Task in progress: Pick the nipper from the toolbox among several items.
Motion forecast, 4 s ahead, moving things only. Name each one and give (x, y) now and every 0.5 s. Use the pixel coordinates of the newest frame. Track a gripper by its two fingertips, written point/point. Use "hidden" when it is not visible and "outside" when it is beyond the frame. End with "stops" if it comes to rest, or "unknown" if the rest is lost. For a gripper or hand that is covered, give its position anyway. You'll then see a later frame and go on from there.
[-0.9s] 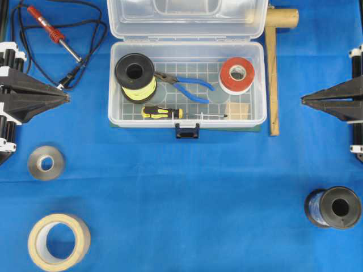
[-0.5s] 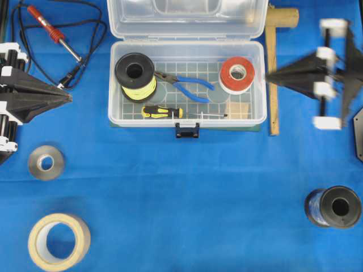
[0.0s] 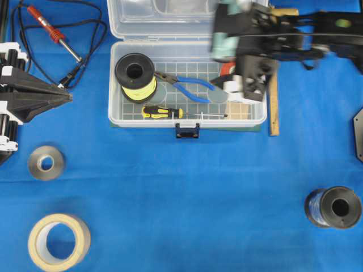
blue-handled nipper pliers: (185, 87) (185, 87) (185, 87) (185, 87) (181, 78) (182, 158) (184, 184) stops
robot's right gripper: (211, 83)/(219, 47) (195, 85)/(201, 57) (191, 88)/(195, 69) (192, 83)/(194, 75) (196, 68)/(199, 59) (193, 158)/(193, 148) (193, 181)/(194, 172) (195, 186)/(199, 153) (235, 145)/(239, 106)

